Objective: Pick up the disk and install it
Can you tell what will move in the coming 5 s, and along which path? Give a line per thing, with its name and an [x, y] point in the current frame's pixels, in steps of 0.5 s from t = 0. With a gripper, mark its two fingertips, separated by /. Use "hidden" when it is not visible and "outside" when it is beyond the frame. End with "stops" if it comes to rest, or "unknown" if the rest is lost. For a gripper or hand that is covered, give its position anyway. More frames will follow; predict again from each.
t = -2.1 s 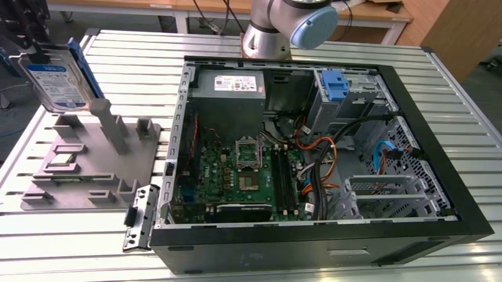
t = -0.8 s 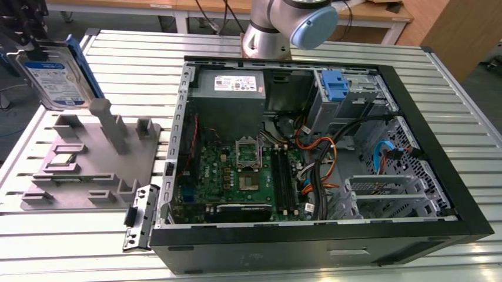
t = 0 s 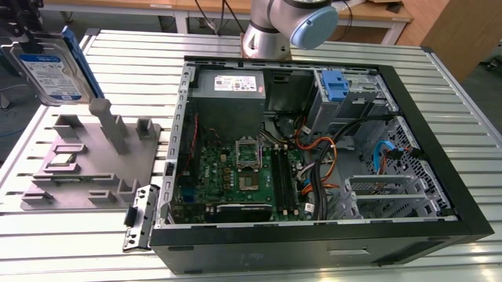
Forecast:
hard disk in blue caddy: [55, 70] [54, 68] [53, 68] [53, 67] [53, 67] [53, 67] [52, 66] [52, 65] [51, 63] stops
gripper: [43, 43]/[36, 53] [42, 41]/[34, 51] [41, 41]/[34, 51] [41, 40]/[34, 50] [41, 40]/[34, 50] [41, 40]/[34, 50] [40, 39]/[33, 49] [39, 37]/[32, 47] [37, 34]/[30, 44] [36, 32]/[28, 41] [35, 31]/[27, 41]

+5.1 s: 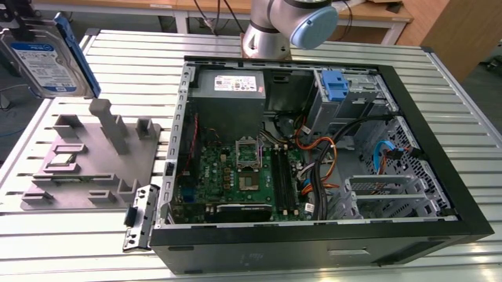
hard disk in blue caddy: [49, 60] [48, 58] [47, 56] [46, 55] [45, 54] [45, 54] [44, 53] [43, 51] [42, 49] stops
gripper: [35, 31]/[27, 40] [34, 29]/[26, 38] [32, 26]/[24, 36] [31, 24]/[23, 34] [31, 24]/[23, 33] [30, 22]/[22, 32] [30, 22]/[22, 32] [29, 21]/[21, 31] [27, 18]/[19, 27] stops

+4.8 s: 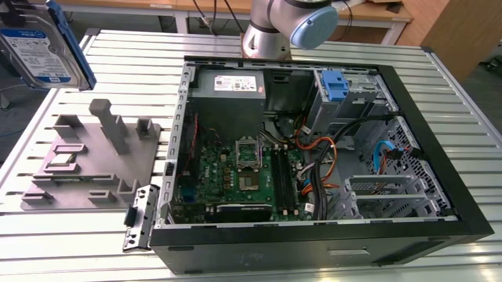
hard disk in blue caddy: [42, 49] [40, 47] [38, 43] [36, 39] [34, 36] [33, 35] [33, 34] [31, 33] [31, 32] stops
gripper: [26, 17]/[18, 26] [26, 16]/[17, 25] [22, 10]/[14, 20] [17, 2]/[8, 12] [16, 1]/[7, 10] [16, 0]/[7, 10] [16, 0]/[7, 9] outside/[5, 7] outside/[4, 5] outside/[4, 5] outside/[1, 1]

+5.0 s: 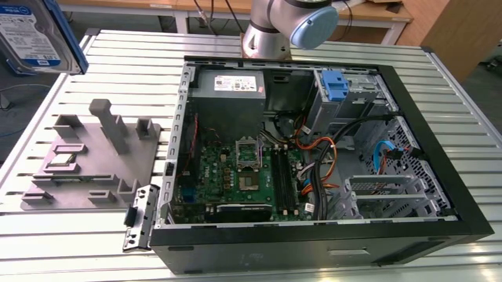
hard disk in blue caddy: [29, 28] [24, 21] [19, 13] [14, 5] [12, 2] [14, 2] [18, 2] [28, 2] [38, 2] [47, 3] [57, 3]
gripper: outside/[1, 1] outside outside outside outside outside outside outside outside outside outside

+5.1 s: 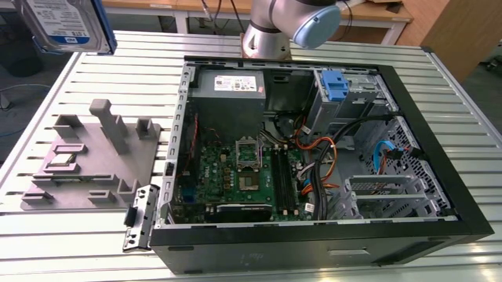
hard disk in blue caddy: [59, 3] [73, 3] [88, 4] [102, 4] [118, 4] [134, 5] [150, 5] [167, 6] [183, 6] [199, 7] [215, 8]

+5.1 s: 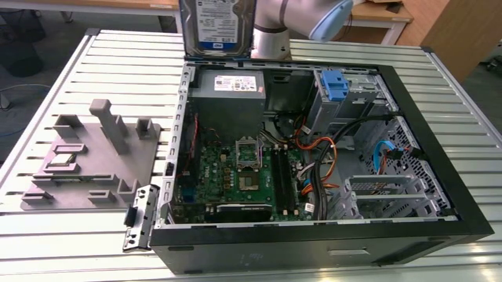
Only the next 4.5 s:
hard disk in blue caddy: [218, 8] [232, 8] [245, 9] [259, 10] [273, 10] [278, 12] [281, 15] [284, 17] [287, 20] [289, 24]

